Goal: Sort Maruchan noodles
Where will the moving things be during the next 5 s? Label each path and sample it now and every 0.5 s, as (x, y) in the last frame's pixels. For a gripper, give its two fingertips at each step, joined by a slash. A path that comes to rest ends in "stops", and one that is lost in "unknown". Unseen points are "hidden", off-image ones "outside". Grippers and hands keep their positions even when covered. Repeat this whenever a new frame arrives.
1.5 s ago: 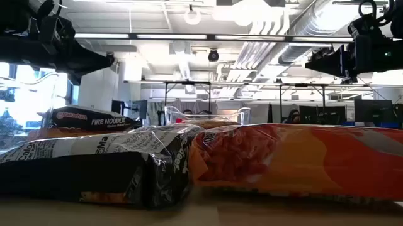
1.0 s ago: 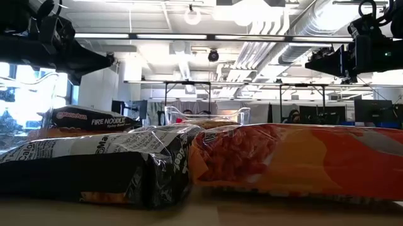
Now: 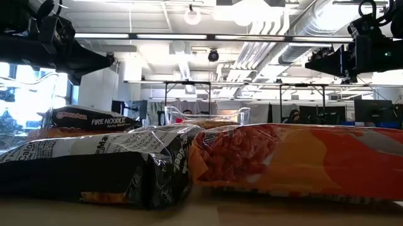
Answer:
black Fire Noodle packet: (90, 120) (90, 120) (90, 120) (90, 120) (90, 120) (90, 120) (90, 120) (82, 121) (83, 120) (123, 109) (163, 99)
robot's left gripper: (111, 64)/(111, 62) (111, 64)/(111, 62) (112, 50)/(111, 48) (109, 27)/(108, 24) (124, 64)/(123, 63) (124, 100)/(123, 98) (109, 110)/(105, 111) (100, 122)/(96, 130) (87, 117)/(87, 117) (130, 92)/(130, 92) (172, 77)/(172, 77)

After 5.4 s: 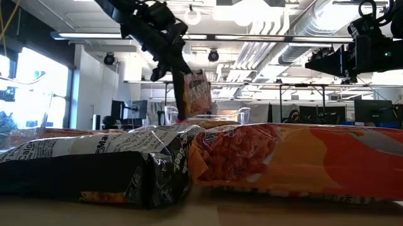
black Fire Noodle packet: (192, 94) (192, 85) (193, 102) (180, 117) (173, 119) (167, 118) stops
robot's left gripper: (191, 75)/(191, 75) (191, 68)/(191, 68) (194, 88)/(194, 88) (182, 103)/(182, 103) (173, 110)/(176, 109) (168, 103)/(172, 102) (191, 88)/(191, 88) (202, 115)/(202, 115) (208, 118)/(208, 118) (211, 104)/(211, 104) (224, 73)/(224, 73)

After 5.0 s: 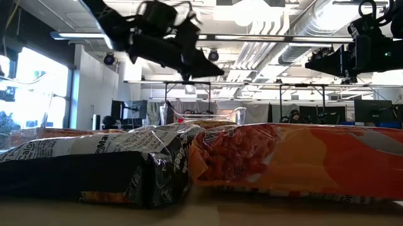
robot's left gripper: (224, 73)/(224, 73) (216, 69)/(216, 69) (211, 71)/(211, 71) (217, 67)/(217, 67) (193, 77)/(193, 77) (200, 22)/(200, 22) (212, 58)/(212, 57) (208, 76)/(208, 75) (200, 105)/(202, 100) (183, 126)/(188, 119) (168, 125)/(175, 115)
robot's right gripper: (305, 66)/(305, 66) (305, 66)/(305, 66) (305, 66)/(305, 66) (305, 66)/(305, 66) (305, 66)/(305, 66) (305, 66)/(305, 66) (305, 66)/(305, 66) (305, 66)/(305, 66) (306, 49)/(306, 49) (300, 58)/(300, 60) (294, 67)/(297, 74)

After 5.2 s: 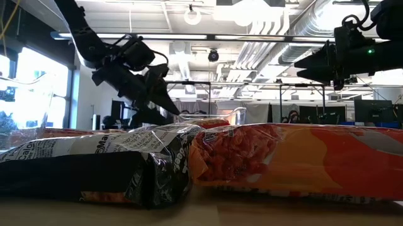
red and yellow beef ramen packet: (200, 127) (204, 124) (210, 122) (216, 109) (224, 103) (225, 100) (248, 73) (291, 23) hidden hidden hidden
robot's left gripper: (173, 127)/(180, 116) (184, 128)/(189, 118) (193, 115)/(193, 114) (209, 88)/(209, 88) (215, 79)/(215, 79) (216, 74)/(216, 74) (210, 63)/(209, 60) (184, 45)/(183, 42) (185, 41)/(184, 39) (188, 40)/(187, 37) (189, 46)/(188, 43)
robot's right gripper: (294, 65)/(296, 73) (294, 63)/(295, 73) (294, 61)/(295, 73) (274, 52)/(275, 69) (234, 75)/(238, 92) (215, 86)/(219, 105) (211, 84)/(212, 89) (279, 16)/(278, 22) outside outside outside

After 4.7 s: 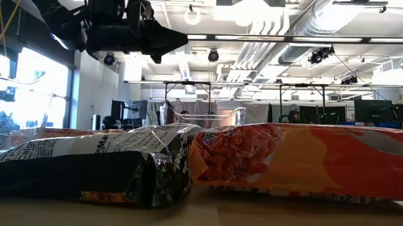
robot's left gripper: (189, 41)/(188, 38) (189, 48)/(188, 45) (188, 49)/(188, 46) (188, 49)/(188, 47) (188, 51)/(188, 49) (188, 52)/(188, 50) (188, 53)/(187, 50) (187, 56)/(186, 53) (137, 95)/(137, 93) (87, 116)/(89, 114) (65, 128)/(67, 127)
robot's right gripper: outside outside outside outside outside outside outside (288, 53)/(288, 53) (235, 78)/(235, 78) (228, 89)/(228, 89) (229, 88)/(229, 88)

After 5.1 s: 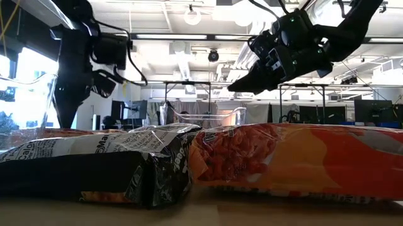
red-orange noodle packet: (59, 135) (59, 134) (99, 129) (142, 113) (153, 104) (106, 134) (106, 134) (106, 134) (112, 134) stops
clear plastic bin: (23, 113) (23, 113) (23, 113) (23, 113) (23, 113) (23, 113) (23, 113) (23, 113) (31, 111) (34, 112) (35, 113)
robot's left gripper: (64, 131)/(65, 130) (64, 137)/(64, 137) (110, 121)/(110, 121) (150, 95)/(150, 95) (163, 56)/(163, 56) (162, 43)/(162, 43) (107, 100)/(105, 98) (74, 127)/(70, 127) (89, 136)/(86, 137) (95, 120)/(94, 119) (29, 110)/(29, 110)
robot's right gripper: (229, 88)/(229, 88) (228, 88)/(228, 88) (227, 87)/(227, 91) (217, 78)/(219, 96) (179, 85)/(181, 101) (156, 58)/(154, 75) (182, 76)/(179, 83) (190, 78)/(187, 86) stops

